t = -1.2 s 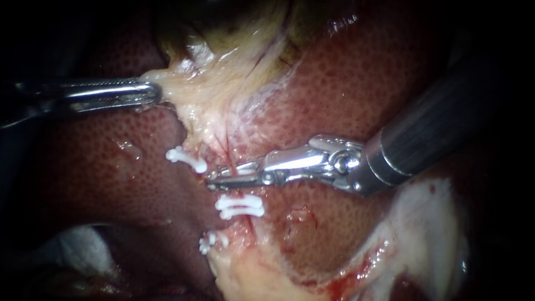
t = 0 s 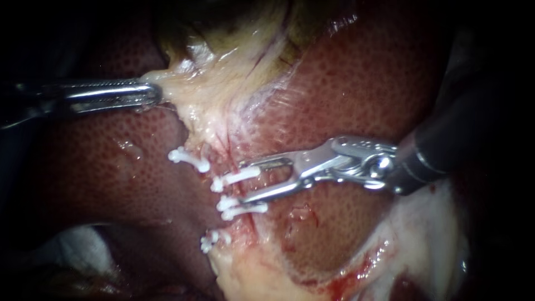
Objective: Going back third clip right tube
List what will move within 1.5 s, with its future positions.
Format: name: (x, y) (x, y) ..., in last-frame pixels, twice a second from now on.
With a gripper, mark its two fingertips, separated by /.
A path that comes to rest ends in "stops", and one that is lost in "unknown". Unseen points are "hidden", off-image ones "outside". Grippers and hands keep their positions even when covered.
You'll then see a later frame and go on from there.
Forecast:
white surgical clip: (236, 177) (235, 179) (251, 178) (270, 180)
gallbladder with clipped tubes: (230, 71) (230, 72) (241, 74) (255, 76)
left gripper: (152, 84)/(161, 96) (151, 84)/(160, 96) (175, 100)/(186, 110) (230, 115)/(243, 126)
right gripper: (238, 165)/(240, 201) (313, 152)/(318, 196) (318, 153)/(325, 198) (318, 154)/(324, 199)

